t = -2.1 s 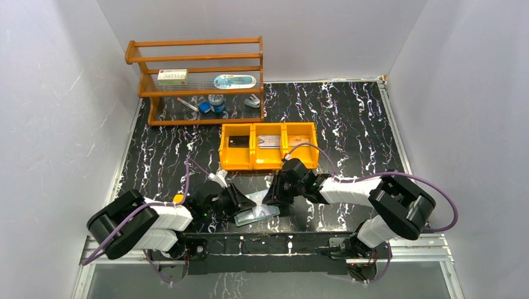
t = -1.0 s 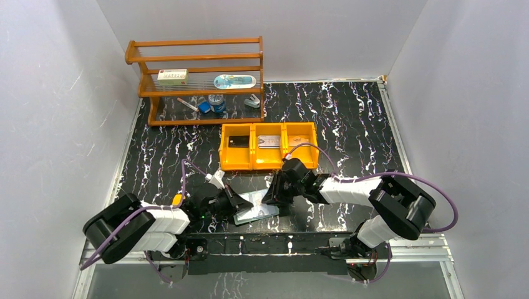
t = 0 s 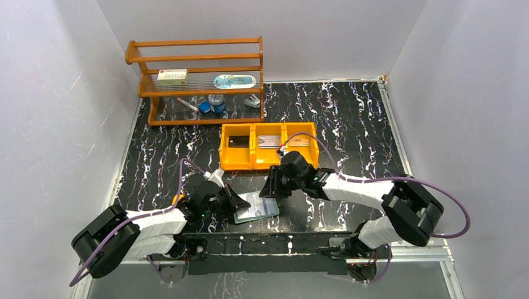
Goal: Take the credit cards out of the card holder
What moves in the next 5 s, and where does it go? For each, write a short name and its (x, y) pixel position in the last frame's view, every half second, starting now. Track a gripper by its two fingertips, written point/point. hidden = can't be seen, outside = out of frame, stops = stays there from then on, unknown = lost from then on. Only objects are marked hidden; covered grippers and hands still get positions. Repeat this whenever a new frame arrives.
silver credit card: (250, 206) (250, 206) (250, 206) (250, 206) (249, 206) (249, 205) (248, 204) (247, 202) (245, 197) (249, 190) (253, 187)
left gripper: (250, 205)/(249, 207) (252, 205)/(250, 207) (253, 205)/(251, 207) (253, 205)/(251, 207) (248, 205)/(247, 207) (249, 204)/(247, 206) (249, 203)/(247, 206) (248, 202)/(246, 204) (247, 196)/(245, 198) (250, 190)/(248, 192) (253, 186)/(251, 189)
right gripper: (260, 196)/(268, 197) (260, 199)/(267, 200) (260, 201)/(267, 203) (260, 203)/(267, 205) (258, 202)/(266, 203) (254, 200)/(263, 202) (253, 206)/(262, 206) (254, 204)/(263, 206) (258, 196)/(269, 200) (264, 186)/(274, 190) (272, 185)/(278, 189)

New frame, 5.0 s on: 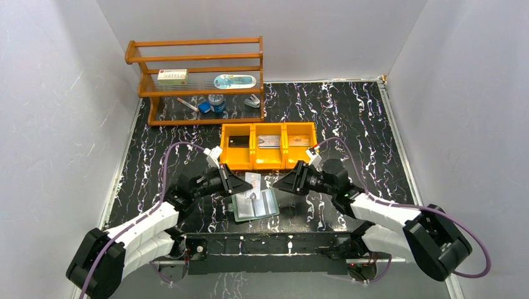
silver credit card: (253, 187) (256, 185) (258, 183) (265, 176) (274, 157) (274, 140) (267, 141) (267, 143) hidden hidden (270, 141)
left gripper: (253, 186)/(251, 188) (254, 182)/(252, 185) (255, 178)/(253, 181) (247, 172)/(243, 178) (221, 163)/(218, 178) (205, 164)/(210, 183) (206, 164)/(211, 183) (206, 164)/(211, 183) (199, 167)/(204, 184) stops
right gripper: (273, 185)/(279, 189) (269, 184)/(273, 187) (265, 183)/(268, 185) (266, 176)/(268, 179) (275, 157)/(277, 160) (274, 140)/(276, 144) (267, 139)/(270, 142) (265, 142)/(268, 143) stops

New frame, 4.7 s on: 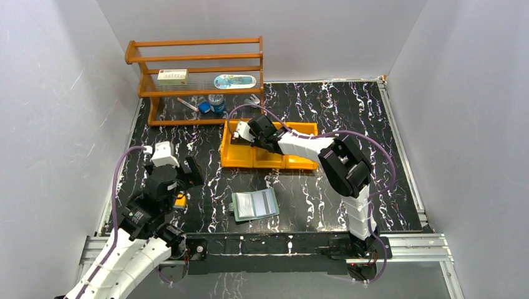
left gripper: (198, 167)/(202, 185) (201, 167)/(205, 184) (229, 169)/(222, 184) (247, 184)/(234, 190) (252, 197)/(235, 200) (249, 207)/(234, 208) stops
right gripper: (263, 144)/(268, 146) (260, 140)/(267, 145) (266, 171)/(275, 176) (263, 194)/(274, 197) (263, 201)/(273, 204) (261, 202)/(271, 206) (257, 202)/(267, 205) stops

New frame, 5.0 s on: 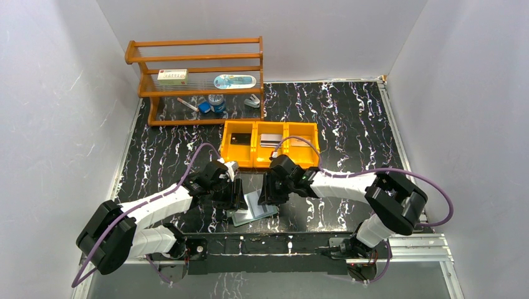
left gripper: (247, 209)/(234, 210) (247, 208)/(234, 210) (245, 207)/(232, 209) (244, 207)/(232, 209) (241, 204)/(230, 207) (238, 200)/(227, 206) (236, 199)/(226, 205) (237, 202)/(227, 207) (238, 205)/(229, 208) stops
right gripper: (258, 203)/(265, 205) (261, 202)/(267, 204) (253, 201)/(261, 202) (248, 201)/(257, 202) (244, 205)/(253, 205) (243, 206)/(253, 206) (245, 204)/(255, 204) (246, 206)/(255, 206) (246, 208)/(255, 208) stops

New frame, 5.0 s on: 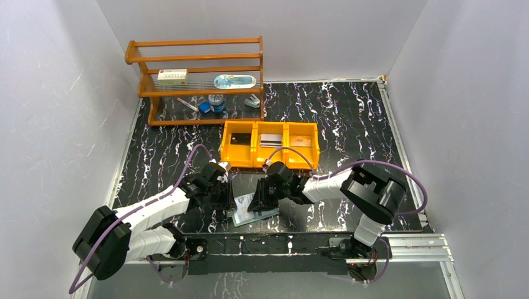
silver credit card: (246, 208) (247, 207) (250, 207) (252, 206) (252, 206) (252, 206) (254, 205) (256, 204) stops
left gripper: (236, 208)/(231, 210) (236, 208)/(231, 210) (236, 208)/(231, 210) (244, 201)/(233, 204) (249, 203)/(234, 205) (246, 209)/(234, 210) stops
right gripper: (247, 211)/(255, 211) (250, 210)/(256, 211) (252, 209)/(258, 210) (253, 209)/(259, 210) (254, 209)/(260, 211) (254, 208)/(260, 210) (257, 207)/(262, 209) (259, 206)/(265, 209) stops

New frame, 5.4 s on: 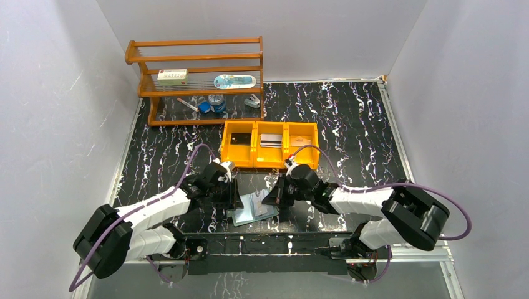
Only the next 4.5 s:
silver credit card: (260, 202) (273, 178) (279, 157) (270, 148) (265, 148) (263, 151) hidden hidden (270, 141) (270, 141)
left gripper: (243, 206)/(232, 209) (233, 186)/(229, 196) (226, 171)/(226, 186) (223, 170)/(223, 186) (222, 169)/(223, 186) (222, 169)/(223, 186) (222, 168)/(223, 186) (222, 169)/(223, 186) (224, 172)/(224, 187) (239, 177)/(232, 188)
right gripper: (262, 202)/(264, 204) (274, 179)/(277, 181) (279, 158)/(282, 161) (267, 146)/(270, 150) (262, 144)/(265, 147) (262, 147)/(265, 149) (263, 146)/(267, 149) (262, 144)/(268, 148) (262, 138)/(270, 148) (265, 164)/(275, 172)

